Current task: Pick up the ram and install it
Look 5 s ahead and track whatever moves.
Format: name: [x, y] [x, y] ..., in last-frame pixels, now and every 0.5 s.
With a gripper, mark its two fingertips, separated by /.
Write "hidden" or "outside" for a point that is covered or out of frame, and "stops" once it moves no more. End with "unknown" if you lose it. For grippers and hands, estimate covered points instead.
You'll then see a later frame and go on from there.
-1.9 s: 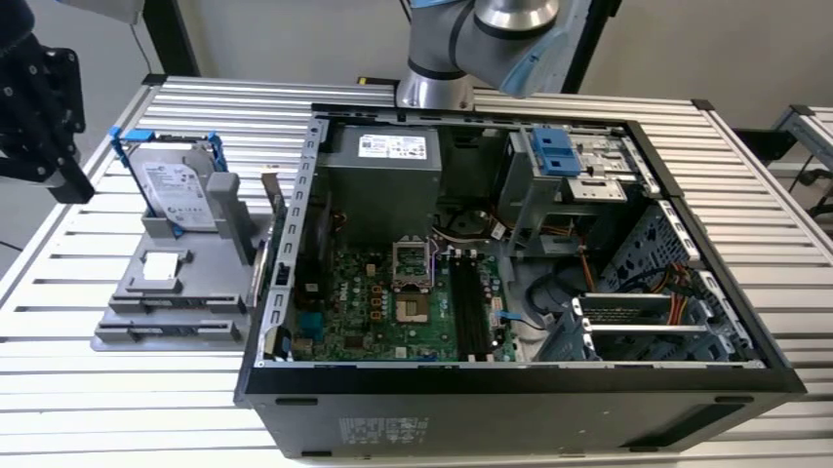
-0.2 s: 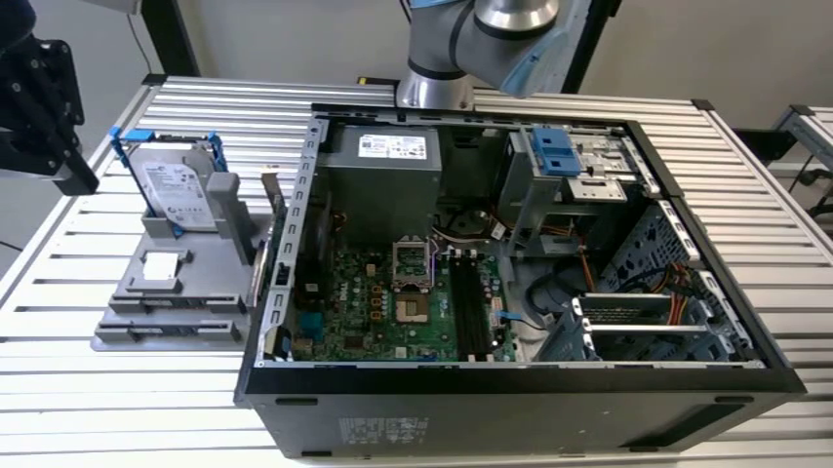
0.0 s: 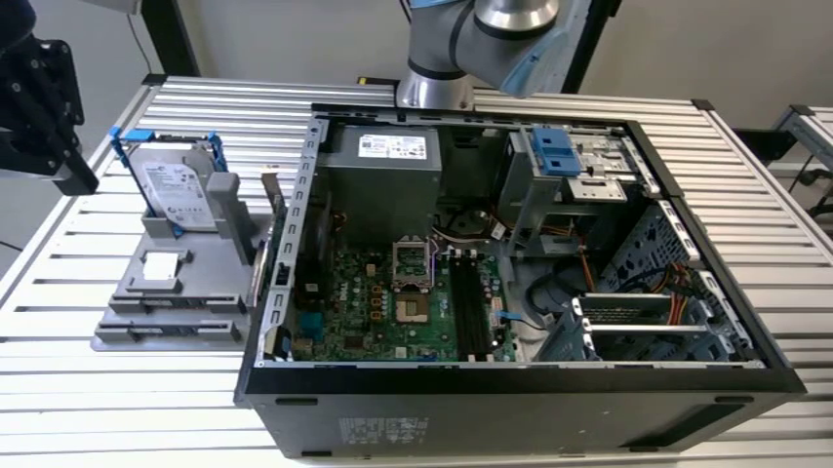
gripper: [82, 188]/[82, 188] [82, 188]/[82, 188] [83, 189]/[83, 189] [83, 189]/[83, 189] [83, 189]/[83, 189] [94, 140]/[52, 220] [94, 140]/[52, 220] [94, 140]/[52, 220] [94, 142]/[52, 222] [97, 149]/[55, 228] [100, 155]/[60, 234]

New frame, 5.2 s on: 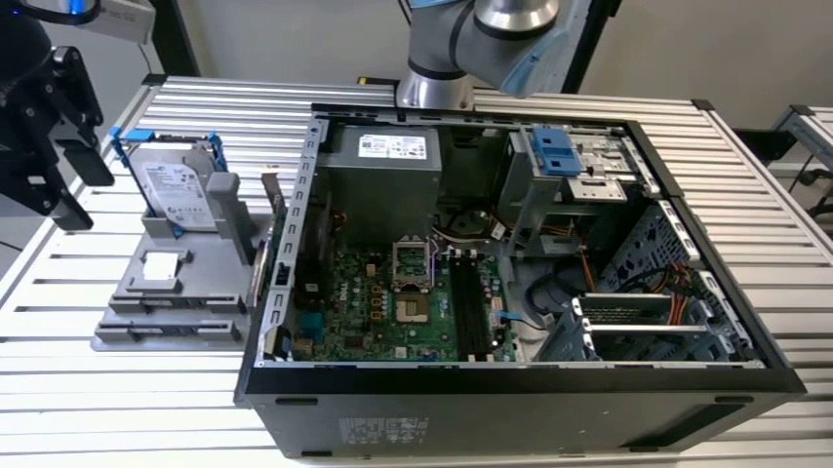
gripper: [101, 157]/[61, 236] [103, 160]/[64, 239] [105, 163]/[66, 242] [107, 167]/[69, 246] [109, 171]/[72, 250] [112, 176]/[76, 254] [114, 181]/[79, 259] [117, 187]/[82, 265] [119, 193]/[85, 271] [122, 198]/[88, 277] [123, 204]/[90, 283]

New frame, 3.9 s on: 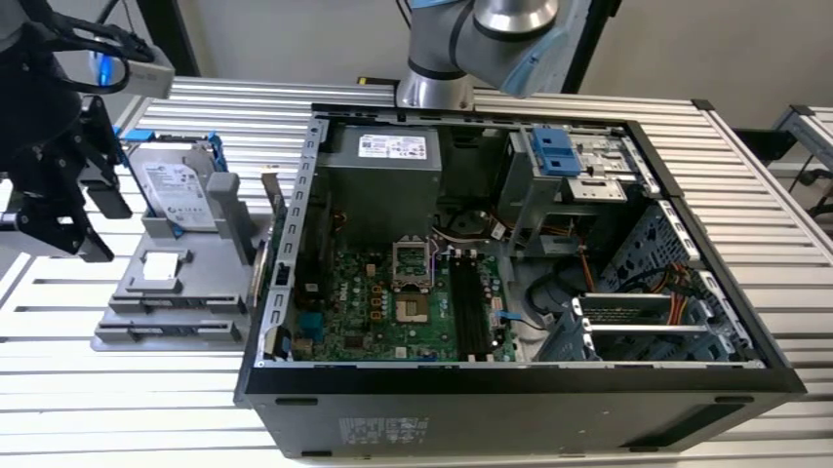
gripper: [119, 191]/[84, 270] [121, 197]/[88, 275] [123, 203]/[89, 281] [124, 209]/[91, 288] [125, 214]/[93, 293] [127, 219]/[95, 298] [129, 224]/[98, 303] [132, 228]/[102, 307] [135, 233]/[105, 311] [138, 238]/[108, 316] [145, 245]/[116, 322]

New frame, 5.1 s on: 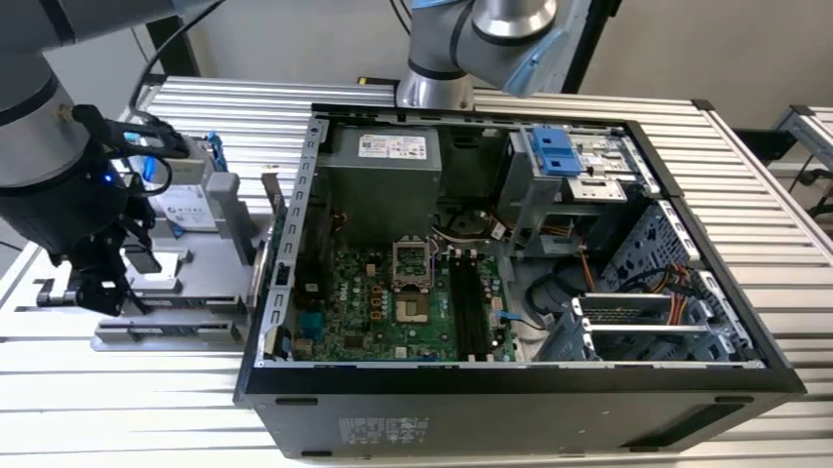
gripper: [148, 249]/[120, 326] [153, 254]/[125, 330] [155, 258]/[128, 334] [157, 261]/[131, 336] [160, 265]/[134, 340] [162, 269]/[137, 343] [165, 273]/[140, 347] [168, 278]/[144, 351] [170, 281]/[146, 354] [172, 285]/[149, 357] [174, 288]/[152, 360]

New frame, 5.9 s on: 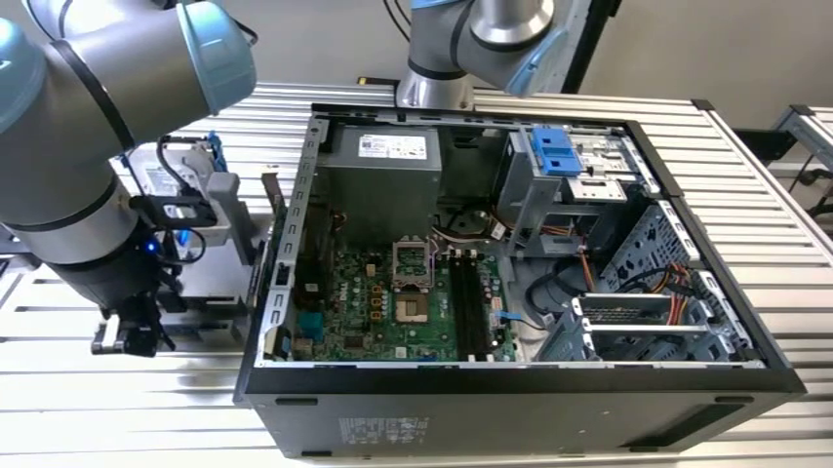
gripper: [175, 293]/[154, 365] [175, 294]/[153, 367] [175, 295]/[153, 367] [169, 335]/[169, 335] [168, 336]/[168, 336] [168, 336]/[168, 336] [168, 337]/[168, 337] [168, 337]/[168, 337] [168, 337]/[168, 337] [165, 334]/[165, 334] [163, 330]/[163, 330]

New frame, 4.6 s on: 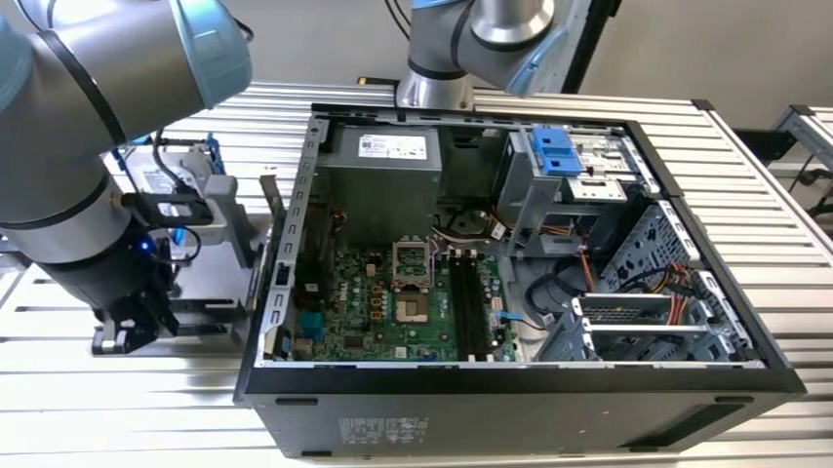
black RAM stick: [164, 330] [160, 326] [157, 321] [154, 317] [152, 315] [150, 311] [147, 308] [142, 303] [139, 299] [135, 293] [133, 289]
gripper: [165, 333]/[165, 333] [162, 329]/[162, 329] [159, 325]/[159, 325] [157, 322]/[157, 322] [155, 319]/[155, 319] [153, 316]/[153, 316] [149, 312]/[149, 312] [146, 307]/[146, 307] [142, 301]/[142, 301] [138, 296]/[138, 296] [134, 291]/[134, 291]

